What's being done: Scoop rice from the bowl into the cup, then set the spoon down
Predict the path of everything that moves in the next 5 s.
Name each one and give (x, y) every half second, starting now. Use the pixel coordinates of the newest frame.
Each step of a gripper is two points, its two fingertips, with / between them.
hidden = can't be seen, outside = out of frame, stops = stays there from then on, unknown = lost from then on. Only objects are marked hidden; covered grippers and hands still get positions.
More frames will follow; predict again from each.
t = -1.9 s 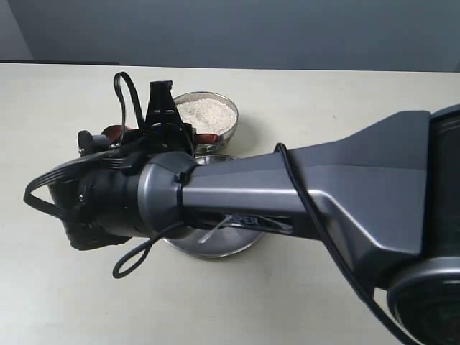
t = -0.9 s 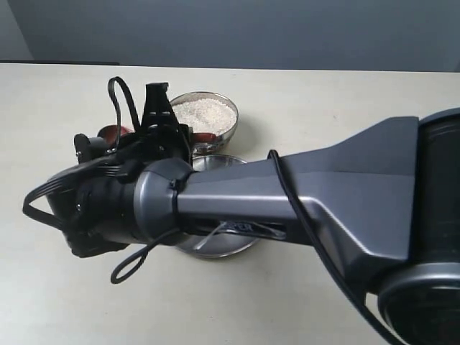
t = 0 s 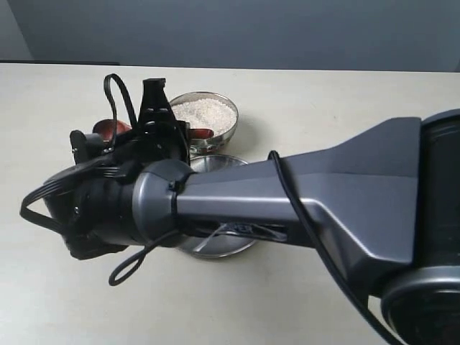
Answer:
red wooden spoon: (153, 132) (158, 149) (168, 134) (188, 144) (211, 185) (211, 201) (213, 202) (215, 199) stops
robot's right gripper: (187, 141)/(186, 129) (192, 160)/(191, 148) (190, 152)/(191, 140) (220, 161)/(227, 150) (230, 206)/(237, 197) (225, 223)/(233, 215) (226, 224)/(243, 207) (243, 164)/(262, 142) (281, 52)/(282, 52) outside outside

